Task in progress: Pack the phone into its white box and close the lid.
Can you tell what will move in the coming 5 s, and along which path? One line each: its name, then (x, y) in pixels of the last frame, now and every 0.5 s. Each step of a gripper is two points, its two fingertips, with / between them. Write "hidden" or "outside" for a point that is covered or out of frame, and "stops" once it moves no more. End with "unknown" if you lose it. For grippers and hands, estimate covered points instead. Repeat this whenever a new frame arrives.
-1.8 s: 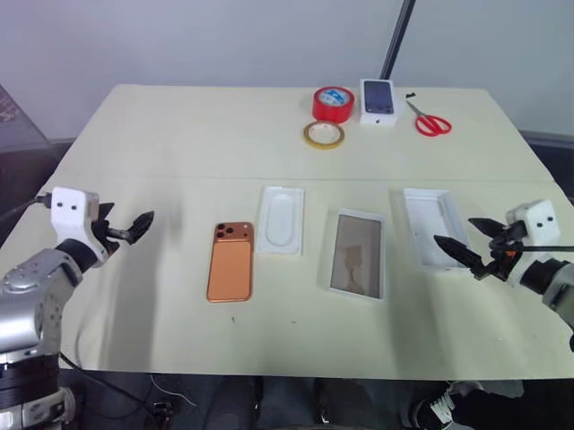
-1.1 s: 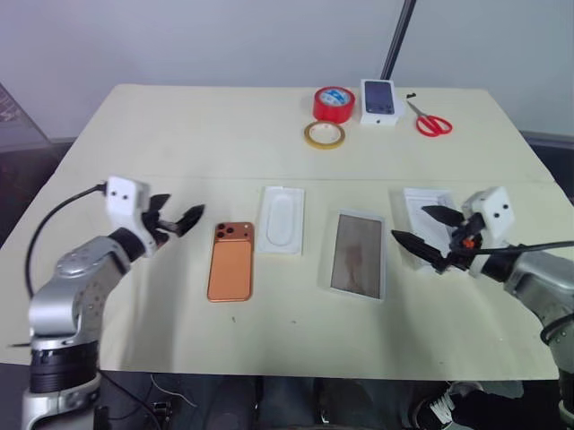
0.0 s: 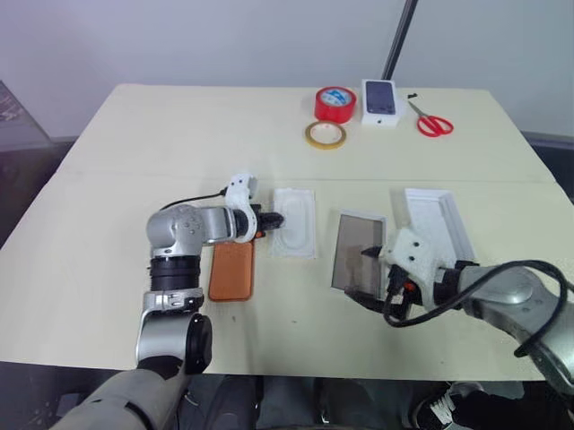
white insert tray: (294, 222) (283, 206) (272, 195) (280, 205) (299, 233) (300, 235) (302, 238) stops
white box base with brown interior: (358, 254) (344, 253) (319, 246) (301, 240) stops
left gripper: (284, 219)/(282, 222) (269, 203)/(267, 206) (256, 191)/(254, 195) (264, 201)/(262, 205) (281, 225)/(278, 233) (259, 230)/(249, 227) (237, 235)/(220, 221) (234, 244)/(216, 225) (214, 244)/(190, 232) (210, 250)/(184, 247) (226, 260)/(207, 262)
right gripper: (344, 292)/(361, 253) (330, 294)/(344, 264) (304, 292)/(311, 266) (308, 281)/(313, 248) (333, 263)/(343, 227) (318, 238)/(325, 217) (303, 214)/(307, 208) (287, 225)/(290, 223) (266, 232)/(269, 229) (255, 241)/(257, 237) (253, 256)/(255, 252)

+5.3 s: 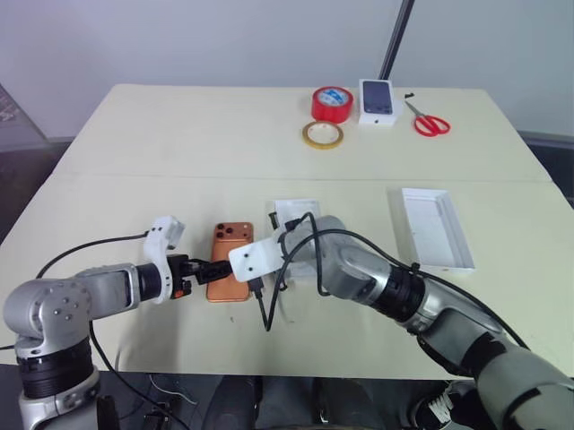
orange phone: (231, 262) (237, 259) (237, 259) (237, 259) (237, 253) (232, 254) (233, 252) (242, 237) (277, 208) (296, 215) (300, 230)
left gripper: (235, 266)/(220, 271) (241, 260)/(228, 266) (240, 259)/(228, 265) (244, 254)/(231, 261) (246, 243)/(235, 251) (241, 246)/(231, 254) (229, 251)/(224, 256) (236, 236)/(232, 241) (272, 209)/(268, 215) (290, 214)/(286, 219) (295, 227)/(290, 232)
right gripper: (252, 265)/(253, 261) (257, 258)/(257, 254) (256, 258)/(257, 254) (256, 258)/(257, 254) (256, 257)/(257, 253) (253, 259)/(254, 254) (253, 254)/(254, 249) (262, 227)/(263, 224) (310, 208)/(312, 205) (332, 212)/(334, 209) (342, 215)/(344, 212)

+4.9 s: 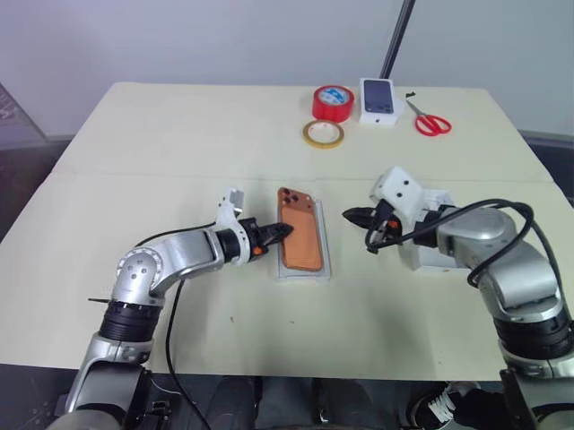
orange phone: (300, 228) (301, 236) (301, 238) (307, 238) (358, 252) (393, 271) stops
white insert tray: (302, 239) (302, 239) (302, 239) (307, 240) (359, 253) (395, 272) stops
white box base with brown interior: (303, 241) (303, 241) (303, 241) (308, 241) (359, 254) (395, 272) (390, 274) stops
white box lid with orange phone picture: (438, 228) (438, 228) (438, 228) (438, 228) (448, 233) (444, 230) (447, 231) (413, 231) (365, 231) (329, 246) (344, 262)
left gripper: (293, 228)/(289, 232) (302, 227)/(296, 231) (251, 213)/(248, 218) (278, 234)/(276, 238) (331, 249)/(329, 252) (364, 268)/(362, 271) (303, 236)/(300, 239) (294, 233)/(291, 228) (287, 228)/(284, 223) (297, 228)/(295, 223) (323, 232)/(321, 226)
right gripper: (342, 215)/(343, 212) (343, 215)/(344, 212) (339, 226)/(341, 223) (331, 240)/(333, 237) (376, 256)/(378, 253) (413, 269)/(415, 265) (419, 238)/(439, 211) (384, 237)/(399, 217) (346, 234)/(356, 228) (319, 234)/(324, 236) (348, 231)/(352, 232)

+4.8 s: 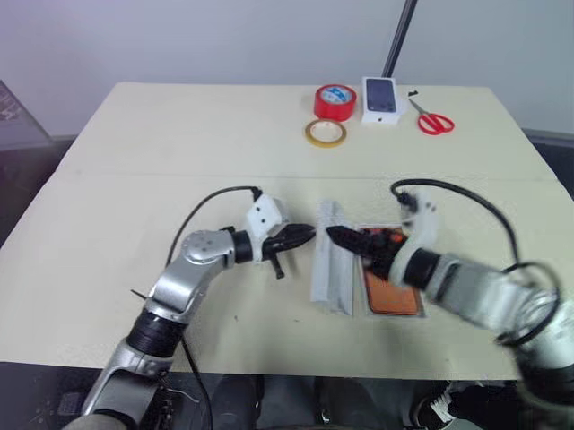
white box lid with orange phone picture: (333, 258) (361, 268) (377, 275) (383, 271) (388, 268) (391, 267) stops
left gripper: (317, 234)/(316, 228) (332, 229)/(330, 225) (328, 231)/(325, 228) (340, 241)/(337, 237) (353, 251)/(349, 246) (357, 253)/(353, 248) (355, 254)/(351, 250) (354, 260)/(351, 257) (360, 262)/(357, 258) (366, 258)/(362, 254) (329, 234)/(326, 230)
right gripper: (326, 229)/(331, 232) (380, 233)/(384, 232) (412, 241)/(414, 239) (412, 247)/(414, 244) (413, 253)/(414, 250) (413, 254)/(415, 250) (420, 251)/(422, 248) (428, 253)/(430, 249) (427, 257)/(429, 253) (422, 262)/(424, 259) (419, 246)/(422, 243)

